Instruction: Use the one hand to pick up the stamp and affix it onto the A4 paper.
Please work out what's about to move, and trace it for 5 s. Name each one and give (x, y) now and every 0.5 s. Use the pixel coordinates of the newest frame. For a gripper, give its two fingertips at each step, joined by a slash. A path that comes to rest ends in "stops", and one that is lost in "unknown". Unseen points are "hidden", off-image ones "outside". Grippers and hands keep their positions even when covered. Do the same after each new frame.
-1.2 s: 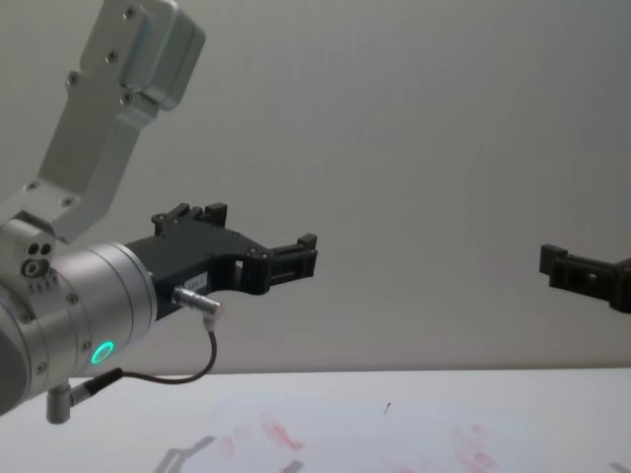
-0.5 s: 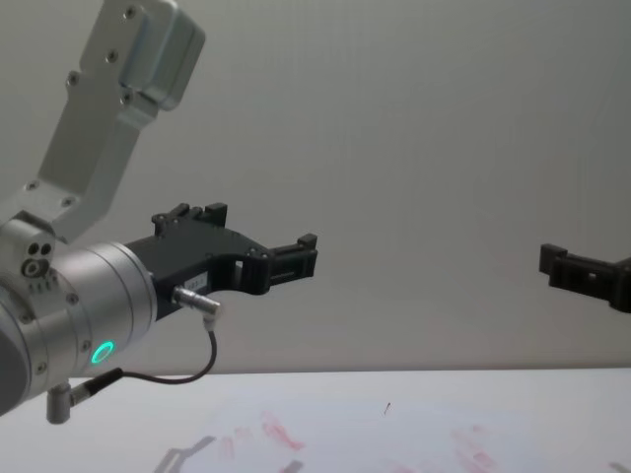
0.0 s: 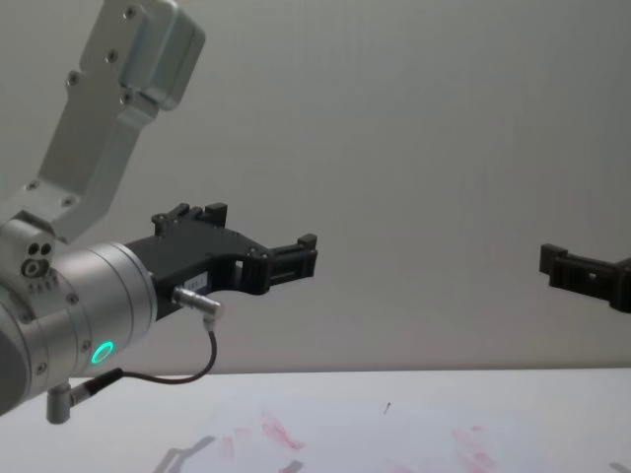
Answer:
wooden block stamp: hidden hidden hidden hidden hidden hidden hidden hidden (627, 457) (540, 413) (467, 434)
right gripper: (548, 257)/(629, 230) (585, 284)/(629, 256) outside outside outside outside outside outside outside (527, 426)/(558, 410) (451, 447)/(484, 432)

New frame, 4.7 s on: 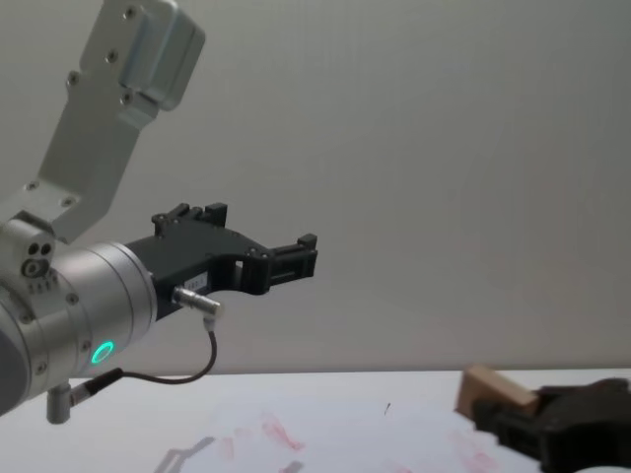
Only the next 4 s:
wooden block stamp: (495, 399) (448, 457) (427, 471) (439, 459) (518, 401) (596, 343) hidden hidden hidden
right gripper: (479, 412)/(512, 396) (433, 471)/(465, 456) (424, 471)/(457, 471) (436, 462)/(469, 461) (509, 407)/(540, 400) (582, 352)/(611, 339) outside outside outside

